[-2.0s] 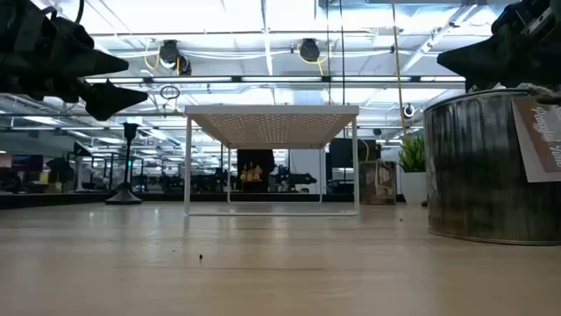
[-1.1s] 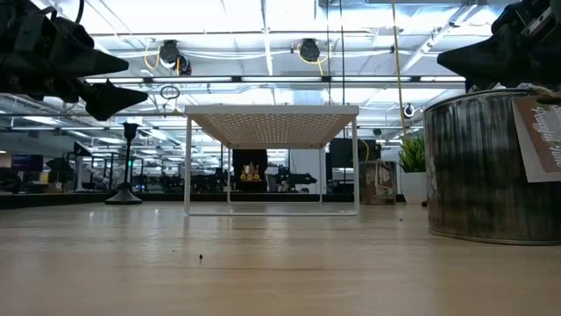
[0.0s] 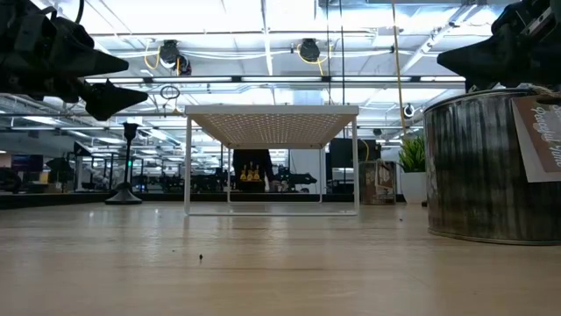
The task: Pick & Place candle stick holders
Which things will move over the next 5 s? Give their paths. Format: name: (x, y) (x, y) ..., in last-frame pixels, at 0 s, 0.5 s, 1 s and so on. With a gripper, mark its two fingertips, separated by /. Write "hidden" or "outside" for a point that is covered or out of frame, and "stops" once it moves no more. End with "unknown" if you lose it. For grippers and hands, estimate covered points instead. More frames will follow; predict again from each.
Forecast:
robot's left gripper: (148, 97)/(127, 67) (148, 97)/(127, 67) (148, 97)/(127, 67) (149, 63)/(127, 33) (144, 31)/outside (157, 51)/(172, 40) (165, 72)/(186, 66) (127, 101)/(154, 105) (113, 117)/(146, 116) (109, 112)/(144, 112) (105, 111)/(140, 115)
robot's right gripper: (439, 68)/(439, 68) (439, 68)/(439, 68) (439, 68)/(439, 68) (439, 67)/(439, 67) (432, 77)/(432, 77) stops

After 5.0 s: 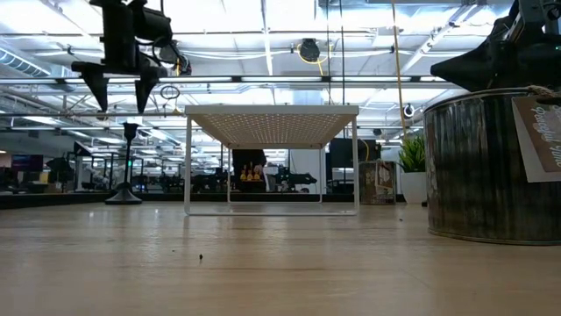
robot's left gripper: (105, 111)/(140, 115) (98, 112)/(132, 119) (94, 114)/(126, 126) (95, 114)/(126, 126) (96, 114)/(128, 126) (99, 116)/(131, 126) (103, 124)/(135, 133) (109, 127)/(130, 133) (125, 130)/(131, 131) (130, 138)/(131, 138) (133, 131)/(134, 131)

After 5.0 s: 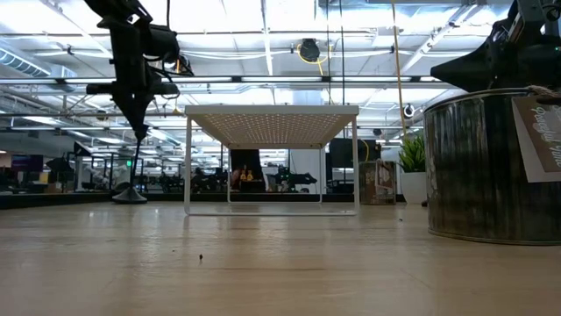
black candlestick holder: (134, 166) (133, 150) (167, 102) (201, 64) (217, 51) (247, 39) (279, 27) (294, 21) (304, 24) (315, 33) (320, 38)
robot's left gripper: (133, 131)/(134, 131) (133, 121)/(133, 121) (160, 63)/(161, 63) (187, 28)/(187, 28) (198, 15)/(198, 15) (220, 1)/(220, 1) outside outside outside outside outside
robot's right gripper: (432, 80)/(432, 80) (432, 80)/(432, 80) (432, 80)/(432, 80) (432, 80)/(432, 80) (432, 67)/(432, 67) (433, 33)/(433, 33) outside outside (300, 5)/(309, 7) (295, 19)/(303, 20) (297, 25)/(304, 27)

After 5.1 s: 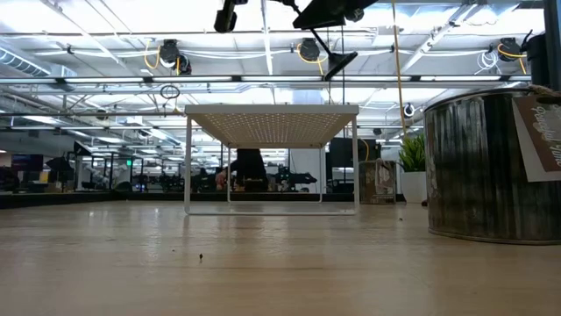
black candlestick holder: (319, 39) (323, 43) (324, 44) (321, 44) (316, 45) (311, 54) (303, 64) (302, 71) (300, 78) (300, 83) (300, 87)
robot's left gripper: outside (287, 5)/(287, 5) (286, 9)/(288, 3) (277, 21)/outside (226, 66)/(238, 49) (225, 77)/(234, 62) (195, 60)/(199, 42) (179, 46)/(181, 25) (179, 47)/(180, 25) (178, 45)/(180, 19) (176, 44)/(176, 18)
robot's right gripper: (297, 25)/(304, 27) (299, 26)/(301, 27) (301, 28)/(302, 28) (305, 34)/(305, 34) (302, 24)/(302, 24) (301, 34)/(302, 34) (295, 48)/(295, 49) (298, 51)/(298, 51) (295, 65)/(295, 65) (293, 78)/(293, 78) (294, 77)/(295, 77)

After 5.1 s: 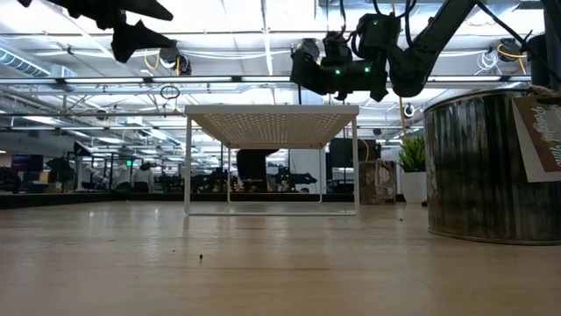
robot's right gripper: (295, 77)/(295, 77) (296, 81)/(296, 81) (297, 82)/(298, 82) (297, 85)/(297, 85) (297, 85)/(298, 86) (297, 87)/(298, 87) (295, 87)/(300, 90) (295, 84)/(300, 87) (296, 85)/(299, 87) (297, 83)/(299, 85) (301, 73)/(303, 74)

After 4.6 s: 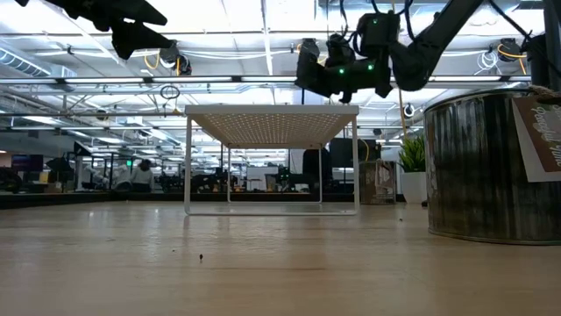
robot's right gripper: (298, 81)/(301, 82) (300, 73)/(302, 75) (299, 75)/(302, 77) (299, 79)/(302, 80) (299, 80)/(302, 82) (296, 78)/(304, 84) (295, 80)/(308, 89) (310, 74)/(323, 81) (322, 69)/(333, 76) (367, 56)/(376, 63) (402, 63)/(411, 71)

